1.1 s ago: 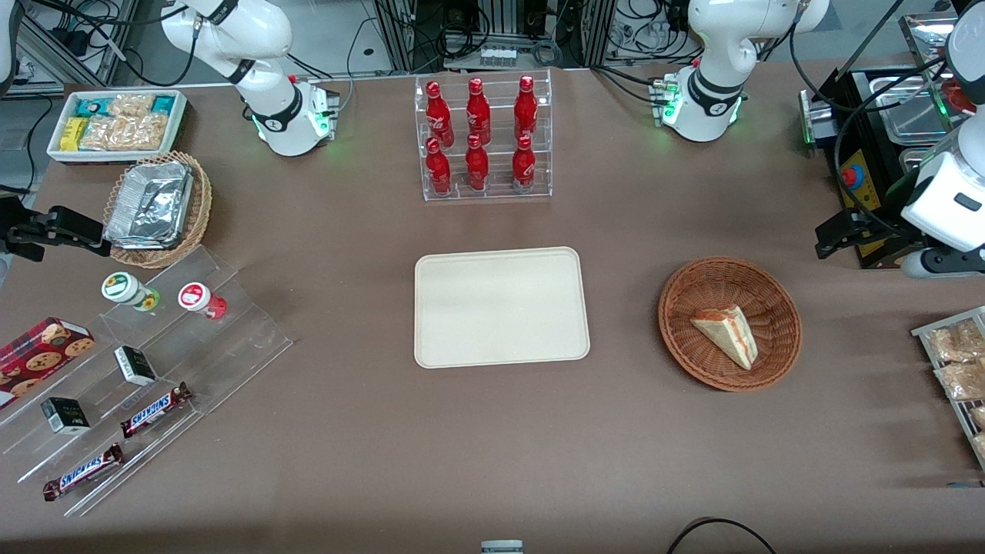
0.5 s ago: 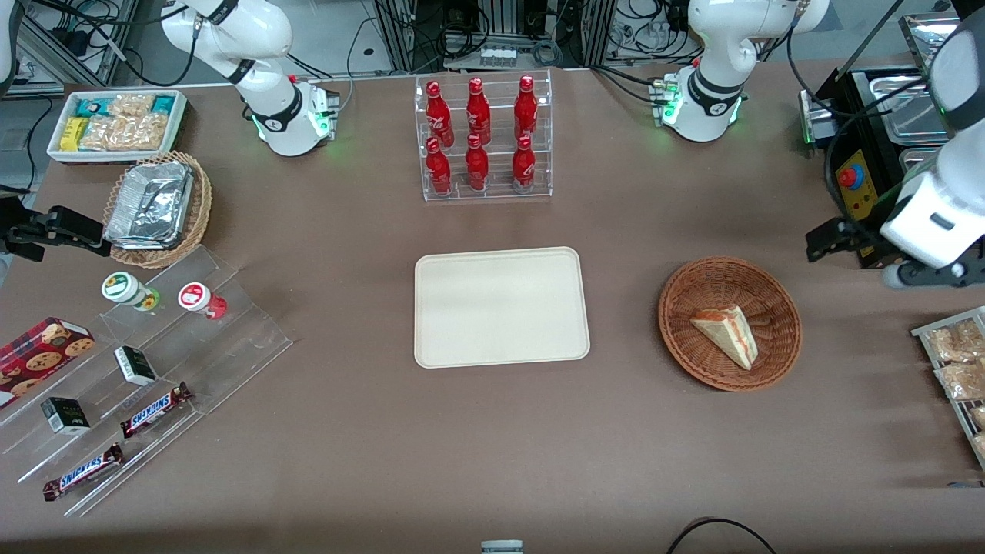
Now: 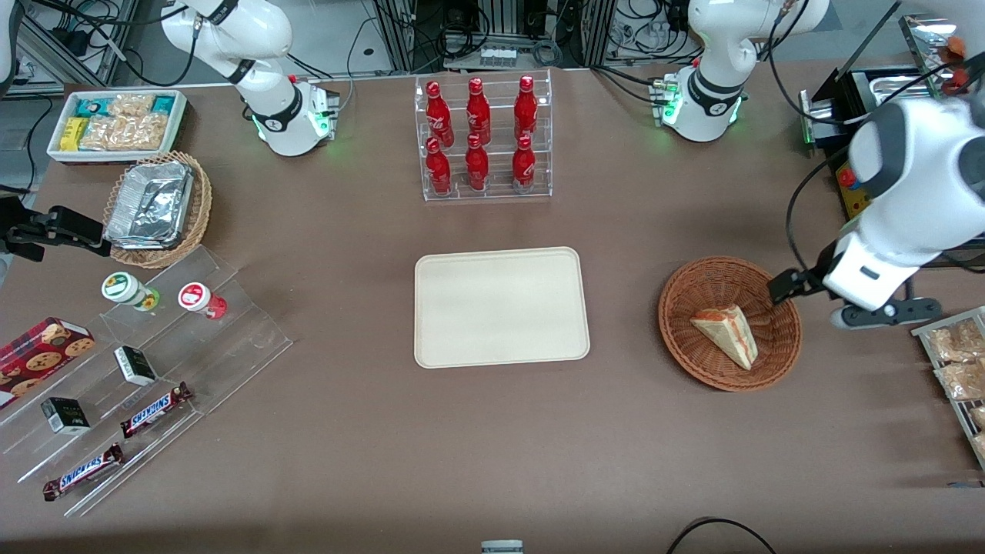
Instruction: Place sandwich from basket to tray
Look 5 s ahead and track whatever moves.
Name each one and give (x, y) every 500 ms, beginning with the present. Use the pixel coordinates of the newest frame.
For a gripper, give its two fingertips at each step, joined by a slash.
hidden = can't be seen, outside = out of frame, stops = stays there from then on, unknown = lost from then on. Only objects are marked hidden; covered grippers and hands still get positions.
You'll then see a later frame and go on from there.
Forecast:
triangular sandwich: (728, 334) (728, 334) (728, 334) (728, 334) (730, 334) (735, 334) (738, 340) (660, 340) (583, 332) (532, 314) (502, 306)
gripper: (776, 300)/(828, 294) (750, 327)/(789, 310) (729, 338)/(763, 316) (716, 337)/(748, 315) (719, 332)/(738, 319) (728, 326)/(736, 321) (742, 329)/(748, 326) (661, 324)/(668, 323) (573, 301)/(581, 300) (522, 287)/(529, 287) (494, 282)/(501, 283)

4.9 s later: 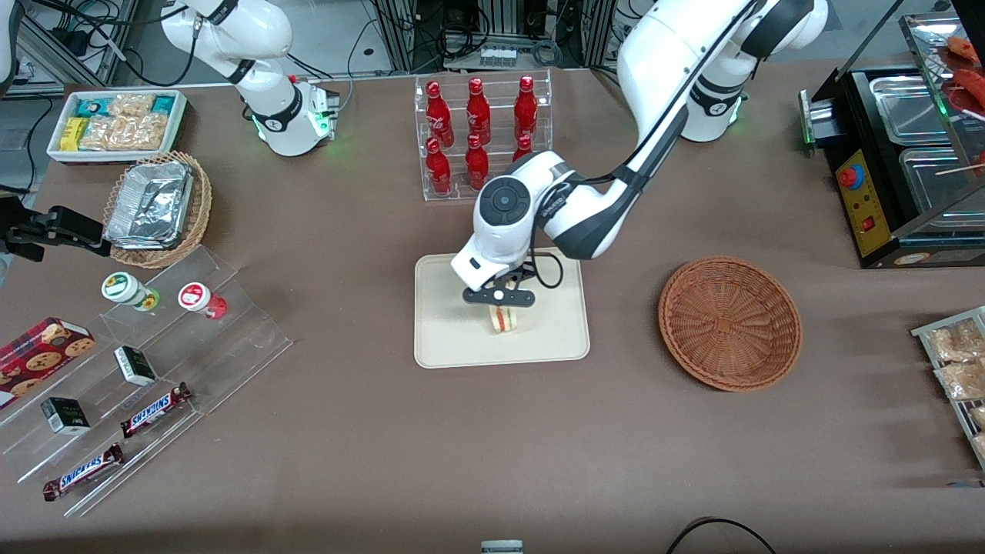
gripper: (497, 283)/(504, 283) (494, 284)/(500, 284) (492, 287)/(502, 288) (476, 289)/(516, 291) (511, 294)/(560, 289) (592, 281)/(646, 270) (673, 277)/(730, 266) (753, 259)/(813, 249) (803, 239)/(865, 232) (821, 219)/(883, 216) (817, 207)/(879, 204)

